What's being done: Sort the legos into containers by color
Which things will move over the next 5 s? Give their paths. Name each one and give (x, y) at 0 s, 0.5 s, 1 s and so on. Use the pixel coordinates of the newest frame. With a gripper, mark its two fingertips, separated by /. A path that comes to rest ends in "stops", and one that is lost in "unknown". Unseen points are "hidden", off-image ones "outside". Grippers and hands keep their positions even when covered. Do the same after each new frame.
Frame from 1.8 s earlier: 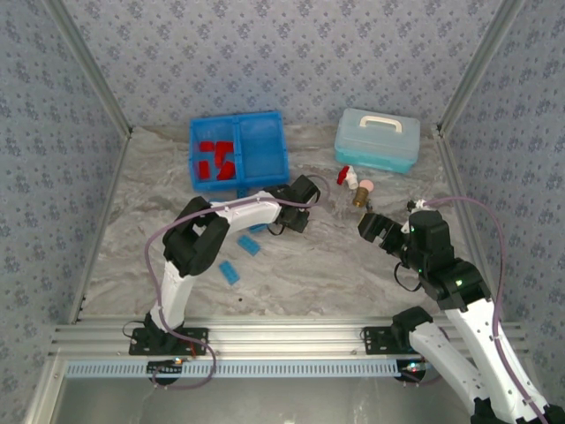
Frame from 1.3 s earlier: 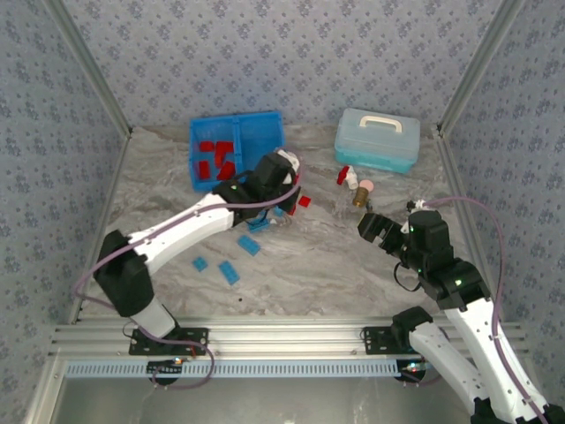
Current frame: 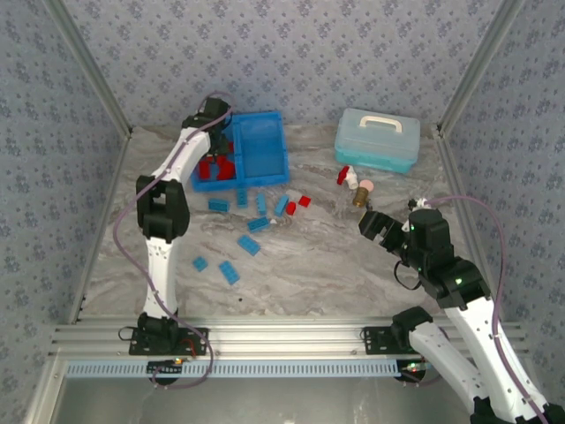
red lego brick: (290, 208) (290, 208) hidden hidden (290, 212) hidden hidden hidden hidden hidden (215, 171)
robot's left gripper: (204, 152)/(216, 150) (231, 138)/(247, 138) (278, 198)/(292, 203) (286, 203)/(297, 208) (289, 205)/(298, 208) (285, 213)/(298, 219) (284, 214)/(290, 217) (212, 137)/(220, 136) (206, 155)/(219, 152) (260, 147)/(277, 148) (295, 196)/(312, 201)
robot's right gripper: (365, 218)/(393, 233) (365, 218)/(393, 232) (365, 218)/(392, 233) (366, 219)/(393, 234) (367, 220)/(394, 235) (368, 221)/(395, 236) (368, 221)/(395, 236) (368, 221)/(395, 236) (369, 223)/(395, 238) (365, 222)/(391, 236) (343, 225)/(369, 230)

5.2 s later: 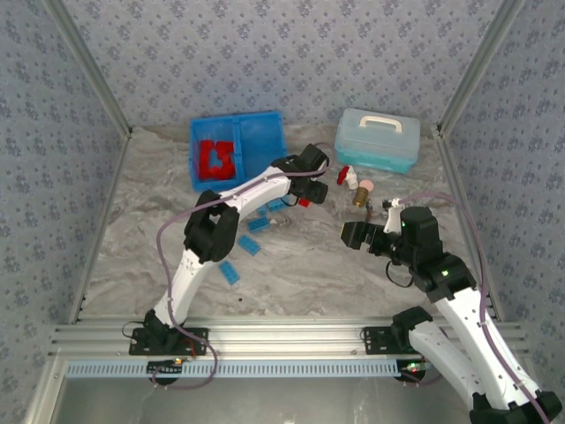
red lego brick: (305, 201) (301, 210) (299, 212) hidden hidden hidden hidden (215, 166) stops
blue lego brick: (278, 204) (275, 205) (273, 206) hidden hidden (266, 208) (266, 208) (266, 208) hidden hidden hidden
robot's left gripper: (302, 190)/(319, 195) (299, 201)/(313, 205) (291, 204)/(313, 212) (294, 213)/(309, 217) (298, 213)/(306, 215) (259, 163)/(267, 164) (212, 153)/(223, 151) (202, 141)/(223, 136) (182, 207)/(216, 208) (169, 216)/(203, 215) (164, 214)/(199, 212)
robot's right gripper: (344, 228)/(370, 233) (345, 229)/(372, 233) (346, 228)/(373, 233) (347, 228)/(374, 233) (350, 227)/(377, 233) (351, 228)/(378, 235) (354, 225)/(382, 232) (330, 227)/(360, 227) (259, 252)/(263, 221) (260, 237)/(253, 210) (265, 236)/(261, 221)

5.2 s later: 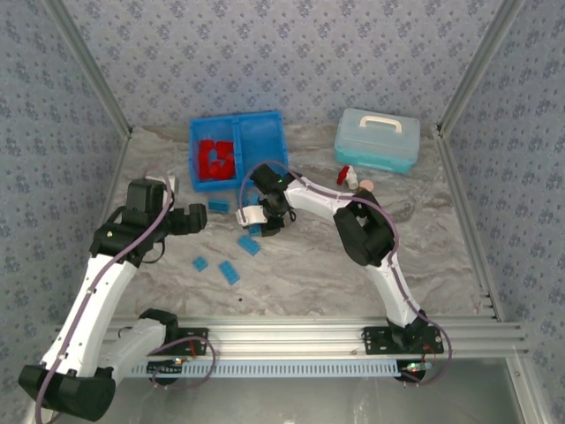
blue lego brick: (259, 228) (280, 180) hidden (261, 167) hidden hidden hidden hidden (261, 167) (258, 166) (257, 165)
blue lego brick: hidden (266, 207) (266, 207) (266, 207) (266, 207) (265, 208) (263, 209) hidden hidden (266, 168) (265, 168)
robot's left gripper: (164, 215)/(199, 212) (170, 212)/(203, 212) (176, 211)/(208, 212) (177, 212)/(209, 212) (177, 212)/(209, 212) (174, 212)/(207, 212) stops
robot's right gripper: (264, 233)/(261, 225) (255, 173)/(258, 165) (261, 148)/(268, 144) (255, 152)/(266, 145) (261, 198)/(266, 174) (265, 218)/(268, 195) (268, 214)/(269, 206) (264, 201)/(265, 195) (255, 144)/(260, 140) (255, 155)/(266, 150) (253, 173)/(269, 174)

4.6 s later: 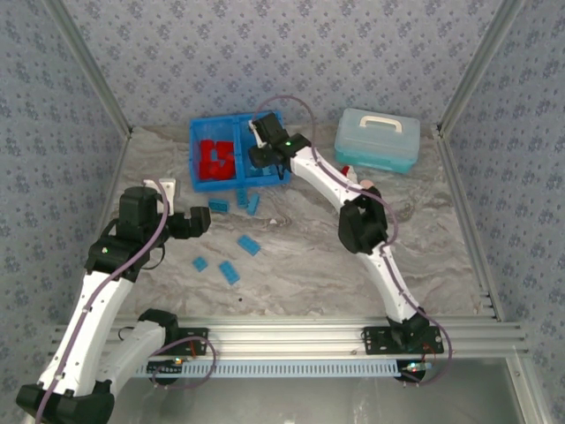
blue lego brick: (253, 204) hidden hidden hidden hidden hidden (263, 167) stops
robot's right gripper: (256, 156)/(267, 151) (252, 177)/(269, 179) (251, 200)/(267, 202) (256, 208)/(266, 209) (261, 187)/(268, 187) (260, 151)/(267, 151) (256, 148)/(267, 148) (230, 195)/(244, 192) (237, 204)/(256, 201) (240, 203)/(250, 202) (245, 216)/(253, 213)

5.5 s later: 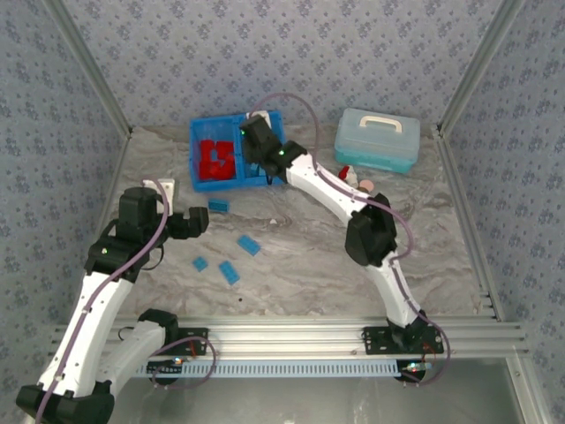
blue lego brick: (218, 205) (218, 205) (218, 205) (218, 205) (218, 205) (218, 205) (217, 207) (212, 212) (210, 214) hidden hidden
robot's left gripper: (168, 212)/(202, 212) (167, 212)/(201, 212) (171, 214)/(205, 212) (192, 230)/(215, 209) (205, 218)/(220, 196) (209, 217)/(222, 202) (210, 215)/(221, 203) (207, 219)/(218, 209) (211, 207)/(219, 202) (252, 132)/(261, 129) (249, 148)/(268, 146)
robot's right gripper: (251, 145)/(261, 144) (256, 151)/(268, 150) (254, 141)/(271, 138) (281, 179)/(316, 173) (295, 187)/(330, 181) (300, 188)/(335, 183) (310, 184)/(346, 180) (313, 187)/(349, 183) (316, 188)/(353, 185) (327, 190)/(363, 190) (332, 197)/(367, 197)

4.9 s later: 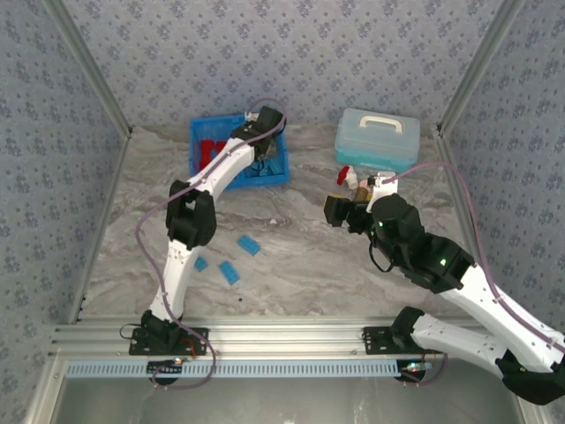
blue lego brick: (249, 245) hidden hidden hidden (245, 246) hidden hidden hidden (259, 146) stops
robot's left gripper: (251, 150)/(267, 148) (220, 132)/(246, 126) (168, 211)/(205, 210) (171, 234)/(206, 234) (175, 231)/(209, 233) (173, 228)/(206, 232) (173, 229)/(206, 232) (171, 228)/(204, 232) (166, 228)/(200, 229) (148, 231)/(185, 228) (142, 233)/(179, 227)
robot's right gripper: (332, 196)/(368, 197) (294, 219)/(327, 206) (239, 253)/(263, 232) (240, 255)/(256, 241) (245, 251)/(252, 245) (249, 156)/(258, 153) (257, 131)/(266, 130) (248, 128)/(265, 123) (240, 163)/(260, 153) (216, 256)/(237, 240) (227, 277)/(241, 265)

